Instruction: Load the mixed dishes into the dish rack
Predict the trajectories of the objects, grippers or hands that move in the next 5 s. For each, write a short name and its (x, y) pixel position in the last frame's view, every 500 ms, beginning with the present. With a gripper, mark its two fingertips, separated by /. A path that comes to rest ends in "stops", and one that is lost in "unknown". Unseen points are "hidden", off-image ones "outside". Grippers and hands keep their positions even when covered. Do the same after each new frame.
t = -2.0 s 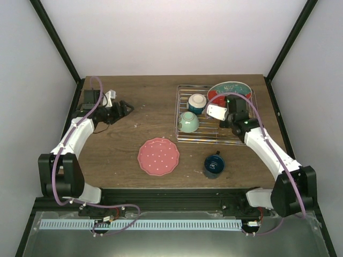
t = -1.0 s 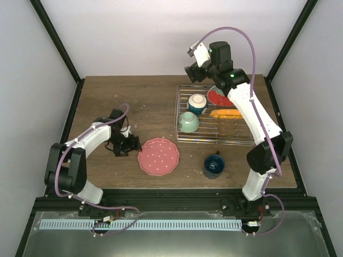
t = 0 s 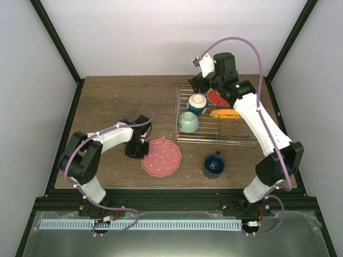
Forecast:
pink polka-dot plate: (161, 157) (151, 150) (143, 135) (142, 118) (143, 110) (144, 108) (149, 105) (166, 103) (187, 118) (209, 117) (222, 118)
robot's left gripper: (140, 159)/(142, 159) (133, 152)/(134, 152) (121, 137)/(122, 137) (121, 121)/(122, 121) (122, 114)/(123, 113) (123, 113)/(124, 113) (120, 112)/(132, 106) (113, 111)/(126, 101) (116, 111)/(129, 101) stops
robot's right gripper: (188, 80)/(204, 69) (187, 83)/(203, 73) (178, 90)/(190, 82) (167, 94)/(175, 88) (157, 104)/(164, 99) (157, 104)/(158, 103) (160, 104)/(161, 103) (182, 91)/(184, 89) (200, 112)/(201, 108) (220, 111)/(221, 107) (234, 115)/(235, 112)

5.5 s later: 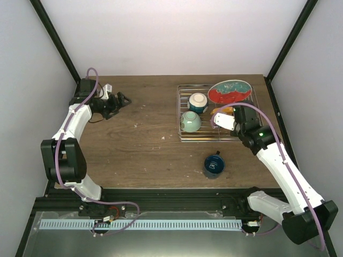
pink polka-dot plate: (235, 118) (237, 118) (236, 122) (235, 126) stops
robot's left gripper: (119, 111)/(131, 101) (119, 111)/(131, 101) (119, 111)/(131, 102) (119, 112)/(131, 102) (122, 113)/(133, 104) (147, 112)/(162, 115) (159, 127)/(172, 138) (182, 139)/(193, 154) (202, 146)/(212, 162) (205, 156)/(213, 168) (206, 163)/(207, 164)
robot's right gripper: (237, 117)/(237, 114) (239, 112)/(239, 109) (236, 121)/(236, 118) (234, 127)/(235, 114) (209, 128)/(216, 107) (188, 58)/(208, 47) (225, 52)/(246, 56) (233, 68)/(252, 73) (239, 71)/(259, 75) (247, 70)/(267, 75) (248, 71)/(268, 75)

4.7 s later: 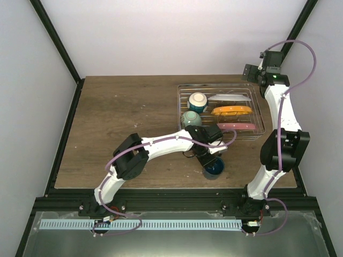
dark blue mug: (213, 167) (207, 168) (196, 134) (188, 105) (182, 95) (180, 97) (178, 99) (177, 99) (175, 99) (181, 95) (192, 93)
robot's left gripper: (207, 160)/(211, 166) (203, 160)/(204, 162) (188, 122)/(189, 124) (177, 98)/(178, 100) (179, 91)/(179, 92) (179, 96)/(179, 96) (177, 96)/(177, 97) (176, 97)/(176, 97) (169, 96)/(172, 101) (163, 100)/(169, 107) (147, 86)/(162, 94)
robot's right gripper: (247, 71)/(267, 75) (248, 71)/(269, 75) (240, 74)/(257, 79) (222, 72)/(234, 77) (203, 79)/(210, 85) (192, 87)/(196, 92) (185, 95)/(187, 97) (185, 97)/(186, 98) (183, 97)/(184, 97) (184, 89)/(185, 90) (198, 90)/(199, 91)

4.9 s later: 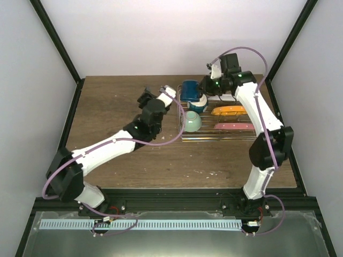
pink polka-dot plate: (235, 126) (235, 126) hidden (235, 126) hidden (246, 128) (246, 127) (246, 127) (245, 127) (241, 127) (239, 127)
dark blue mug: (191, 91) (200, 109) (205, 119) (206, 122) hidden hidden (212, 121) (209, 122) stops
robot's left gripper: (149, 87)/(163, 95) (150, 92)/(165, 101) (147, 98)/(162, 107) (145, 102)/(159, 111) (142, 106)/(157, 115) (142, 107)/(157, 116) (142, 108)/(156, 116) (142, 108)/(156, 117) (141, 108)/(156, 117) (136, 103)/(152, 111) (144, 101)/(159, 110)
robot's right gripper: (196, 89)/(197, 90) (202, 108)/(204, 108) (205, 119)/(206, 120) (204, 121)/(206, 122) (207, 121)/(208, 122) (210, 123)/(212, 123) (203, 124)/(204, 124) (199, 126)/(203, 127) (193, 127)/(202, 129) (189, 127)/(201, 128) (186, 114)/(202, 116)

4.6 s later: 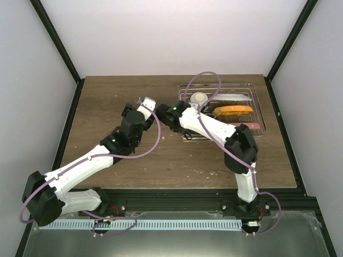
robot's left gripper: (135, 102)/(151, 109) (147, 97)/(162, 106) (140, 90)/(156, 96) (122, 85)/(139, 85) (122, 81)/(138, 81) (125, 83)/(140, 83) (127, 85)/(142, 85) (133, 87)/(147, 87) stops
robot's right gripper: (190, 125)/(202, 127) (191, 110)/(207, 112) (213, 99)/(229, 103) (207, 102)/(223, 104) (201, 107)/(215, 108) (204, 110)/(218, 110) (204, 116)/(219, 115) (203, 119)/(218, 118) (195, 123)/(210, 122) (198, 128)/(213, 126) (211, 122)/(226, 120)

